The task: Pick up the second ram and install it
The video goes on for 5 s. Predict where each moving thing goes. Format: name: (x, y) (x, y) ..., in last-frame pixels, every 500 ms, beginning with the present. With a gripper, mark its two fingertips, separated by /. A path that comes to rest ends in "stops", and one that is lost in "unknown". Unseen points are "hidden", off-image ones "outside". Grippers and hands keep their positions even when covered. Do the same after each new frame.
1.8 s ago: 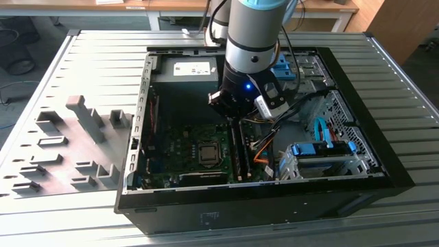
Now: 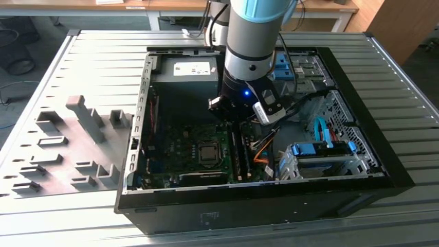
gripper: (241, 126)/(241, 126) (242, 127)/(242, 127) (243, 133)/(243, 133) (244, 142)/(244, 142) (246, 149)/(246, 149) (246, 154)/(246, 154) (246, 155)/(246, 155) (246, 154)/(246, 154) (246, 151)/(246, 151) (245, 142)/(245, 142) (244, 139)/(244, 139)

